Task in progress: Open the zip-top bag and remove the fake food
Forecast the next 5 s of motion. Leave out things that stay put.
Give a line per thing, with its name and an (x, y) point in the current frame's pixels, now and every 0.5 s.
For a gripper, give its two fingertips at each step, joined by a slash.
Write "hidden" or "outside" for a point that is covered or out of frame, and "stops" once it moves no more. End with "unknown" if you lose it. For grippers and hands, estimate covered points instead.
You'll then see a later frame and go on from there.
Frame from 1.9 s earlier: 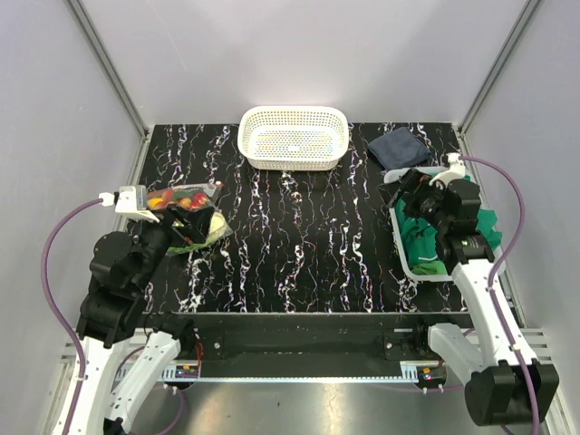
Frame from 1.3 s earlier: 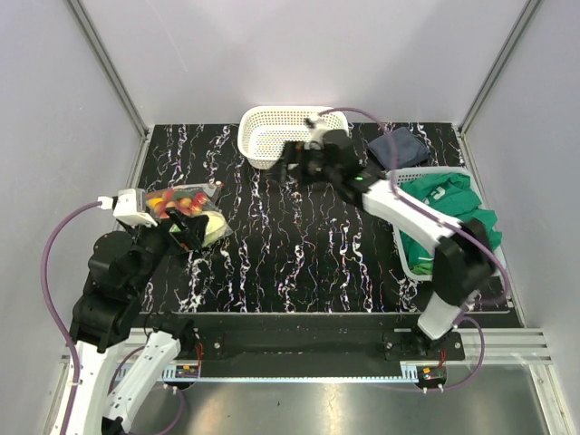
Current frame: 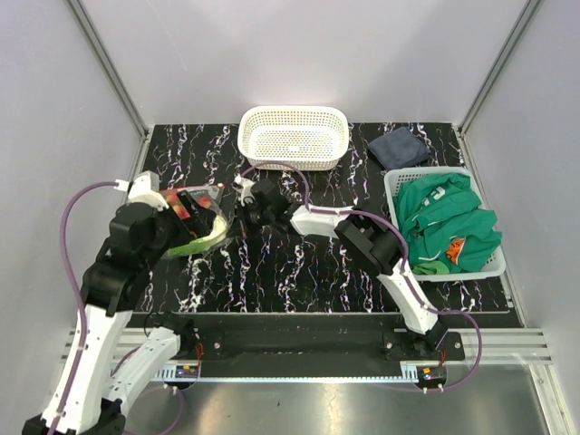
clear zip-top bag with orange zipper: (194, 220) (220, 232) (227, 237) (228, 238) (228, 238) (226, 239) (225, 237) (235, 227) (255, 234) stops
yellow fake banana: hidden (191, 223) (199, 227) (201, 227) (201, 227) (198, 232) (195, 236) hidden (265, 265) (255, 264) (241, 263)
red fake lychee cluster: (188, 206) (213, 222) (220, 228) (221, 229) (221, 229) (219, 233) (216, 235) (227, 230) (258, 236) (269, 241) (263, 244)
green fake lettuce: (198, 238) (227, 246) (233, 253) (235, 255) (235, 255) (234, 257) (232, 256) (242, 246) (265, 231) (275, 224) (275, 224)
robot's left gripper: (183, 221)/(213, 211) (177, 209)/(197, 188) (209, 195)/(229, 183) (218, 200)/(238, 192) (218, 198)/(239, 190) (213, 194)/(236, 189) (212, 175)/(237, 174) (215, 169)/(239, 172) (222, 172)/(241, 183) (240, 207)/(253, 216) (246, 208)/(246, 208)
robot's right gripper: (229, 235)/(229, 235) (259, 245)/(259, 245) (263, 223)/(281, 225) (263, 199)/(277, 210) (256, 201)/(266, 210) (257, 203)/(257, 203) (242, 189)/(242, 189) (232, 180)/(232, 180) (241, 192)/(241, 192) (247, 198)/(247, 198) (247, 198)/(247, 198)

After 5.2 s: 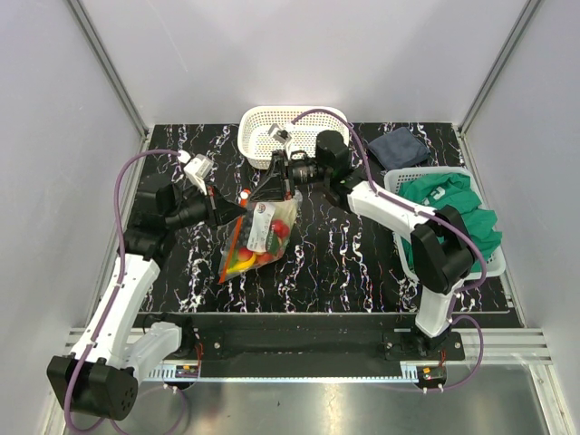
clear zip-top bag with orange zipper: (259, 237) (259, 237) (256, 237) (254, 237) (254, 237) (254, 236) (256, 234) (262, 225) (271, 220) (274, 218) (275, 216)
dark fake grape bunch: (247, 233) (247, 233) (245, 233) (241, 231) (241, 231) (241, 231) (245, 227) (257, 217) (267, 212) (270, 210) (270, 208)
yellow fake banana: (242, 264) (241, 264) (239, 265) (236, 265) (235, 265) (235, 264) (238, 262) (242, 254) (253, 247) (256, 247) (257, 243)
red fake lychee cluster: (264, 245) (263, 245) (261, 246) (258, 247) (258, 247) (258, 246) (260, 244) (264, 241) (272, 238) (275, 237) (276, 234)
green fake lettuce: (275, 225) (275, 225) (274, 226) (272, 226) (272, 226) (272, 225) (274, 223) (278, 222) (283, 223) (285, 220) (288, 219)
robot's left gripper: (246, 208)/(246, 208) (247, 210)/(247, 210) (247, 210)/(247, 210) (234, 191)/(243, 195) (238, 190)/(245, 192) (241, 192)/(241, 192) (242, 197)/(242, 197) (240, 223)/(240, 223) (237, 241)/(237, 241) (234, 253)/(235, 253) (229, 215)/(240, 215)
robot's right gripper: (249, 198)/(249, 197) (251, 201)/(249, 192) (246, 200)/(246, 200) (245, 198)/(245, 198) (245, 198)/(245, 198) (245, 199)/(245, 199) (247, 192)/(247, 192) (271, 178)/(271, 178) (285, 171)/(285, 171) stops

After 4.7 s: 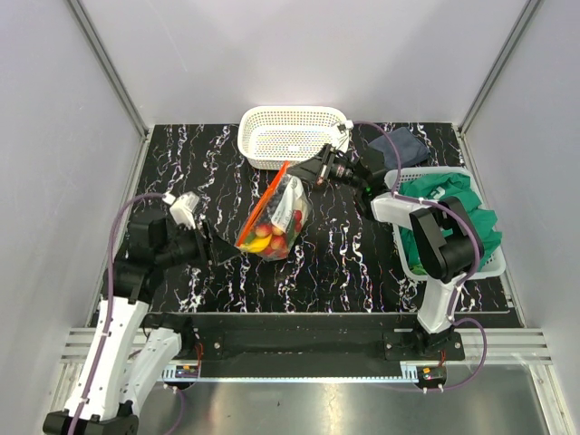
clear zip-top bag with orange zipper: (275, 217) (275, 216) (275, 216) (275, 214) (261, 219) (251, 232) (246, 243) (246, 243) (243, 248) (237, 250) (233, 249)
dark fake grape bunch: (271, 208) (270, 208) (269, 208) (266, 208) (261, 210) (260, 220) (262, 231) stops
yellow fake banana: (257, 244) (257, 243) (256, 242) (261, 243) (253, 226) (248, 224) (249, 232) (251, 233) (251, 235) (248, 239) (244, 239)
red fake lychee cluster: (276, 235) (276, 234) (276, 234) (278, 233) (263, 239) (250, 250) (243, 258) (246, 260) (241, 263) (235, 267) (235, 266)
green fake lettuce: (287, 219) (289, 219) (290, 219) (286, 220) (255, 234) (234, 245) (226, 250) (226, 251) (222, 252) (215, 256) (212, 259)
orange fake carrot: hidden hidden hidden hidden (237, 235) (236, 239) (235, 244) (239, 243) (241, 245) (238, 248) (232, 249)
robot's left gripper: (227, 251)/(240, 250) (240, 203)/(249, 204) (251, 199)/(258, 201) (262, 204)/(262, 204) (248, 205)/(248, 205) (239, 212)/(239, 212) (244, 212)/(244, 212) (250, 214)/(250, 214) (255, 216)/(255, 216) (254, 221)/(254, 221) (246, 223)/(246, 223)
robot's right gripper: (288, 169)/(288, 169) (288, 169)/(288, 169) (288, 169)/(288, 169) (287, 168)/(287, 168) (268, 173)/(268, 172) (267, 177)/(279, 176) (250, 213)/(265, 211) (262, 229)/(280, 228) (254, 234)/(273, 234) (257, 238)/(262, 238) (257, 228)/(257, 228)

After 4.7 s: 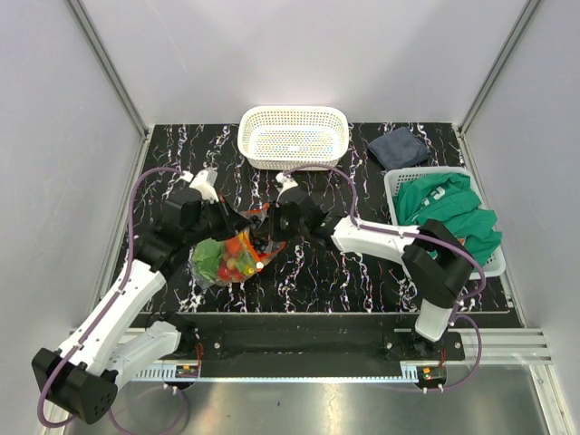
dark fake grape bunch: (259, 235) (263, 235) (267, 235) (279, 185) (294, 133) (307, 144) hidden (305, 144) stops
yellow fake banana: (246, 240) (243, 238) (240, 236) (236, 237) stops
orange fake carrot: (235, 248) (231, 249) (227, 249) stops
robot's left gripper: (250, 222)/(250, 222) (241, 224)/(241, 224) (228, 223)/(228, 223) (223, 225)/(223, 225) (223, 225)/(223, 225) (224, 224)/(224, 224) (225, 223)/(225, 223) (226, 221)/(226, 221) (229, 222)/(229, 222) stops
robot's right gripper: (258, 233)/(259, 233) (259, 229)/(259, 229) (268, 224)/(268, 224) (282, 177)/(282, 177) (298, 122)/(298, 122) (300, 123)/(315, 124) (303, 144)/(322, 147) (251, 218)/(264, 214) (242, 237)/(247, 235) (230, 235)/(237, 231) (230, 230)/(240, 223)

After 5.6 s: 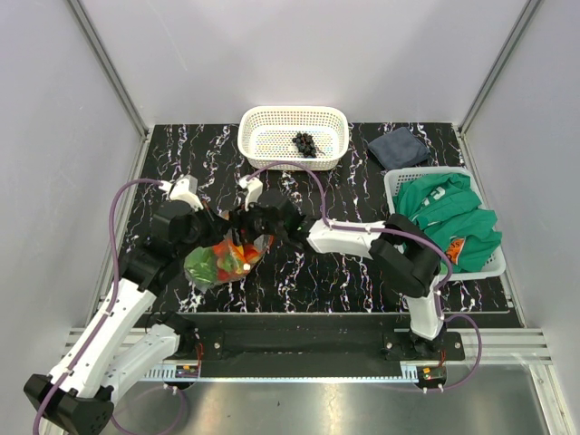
clear zip-top bag with orange zipper: (227, 251) (233, 254) (240, 256) (240, 260) (239, 254) (235, 251) (232, 253) (233, 250) (236, 250) (238, 249) (243, 248)
yellow fake banana: (232, 237) (240, 240) (243, 236) (235, 227) (228, 209) (240, 185) (287, 134) (312, 134) (312, 145) (307, 153) (308, 152)
red fake lychee cluster: (237, 261) (243, 267) (249, 272) (248, 272) (248, 265) (242, 262) (237, 268) (238, 266) (239, 267) (243, 266) (247, 263)
green fake lettuce: (205, 264) (212, 269) (227, 278) (227, 278) (227, 272) (220, 270) (215, 264) (216, 262) (220, 257) stops
orange fake carrot: (222, 251) (227, 253) (227, 257) (224, 256) (227, 251) (224, 251) (222, 245) (224, 241) (227, 242) (231, 238) (234, 238)
robot's left gripper: (231, 223)/(231, 223) (230, 226)/(230, 226) (227, 227)/(227, 227) (224, 227)/(224, 227) (222, 223)/(222, 223) (220, 227)/(220, 227) (214, 226)/(214, 226) (217, 222)/(217, 222) (218, 222)/(218, 222) (225, 219)/(225, 219) (227, 219)/(227, 219)
robot's right gripper: (222, 235)/(235, 226) (233, 238)/(239, 233) (237, 227)/(242, 222) (229, 211)/(234, 206) (220, 190)/(225, 183) (233, 168)/(240, 162) (290, 106)/(298, 104) (316, 124)/(323, 127) (314, 125)/(330, 132) (304, 140)/(326, 144) (269, 207)/(284, 204)

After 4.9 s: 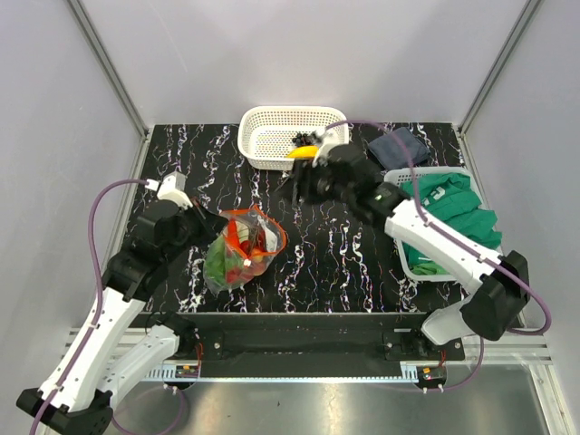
red fake lychee cluster: (246, 263) (250, 261) (252, 261) (252, 261) (254, 253) (249, 228) (251, 179) (289, 118) (299, 132) (309, 134) (315, 134)
green fake lettuce: (223, 256) (226, 256) (226, 260) (223, 263) (223, 265) (229, 267) (230, 265) stops
robot's left gripper: (227, 219)/(227, 219) (234, 219)/(234, 219) (243, 222)/(243, 222) (242, 221)/(242, 221) (237, 220)/(237, 220) (231, 225)/(231, 225) (227, 230)/(227, 230) (221, 227)/(221, 227) (221, 223)/(221, 223) stops
robot's right gripper: (277, 192)/(293, 190) (258, 236)/(266, 234) (255, 238)/(267, 236) (256, 242)/(256, 242) (255, 238)/(255, 238) (254, 209)/(254, 209) (256, 168)/(256, 168) (301, 98)/(301, 98) (304, 119)/(304, 119) (321, 122)/(328, 122) (316, 120)/(337, 121)

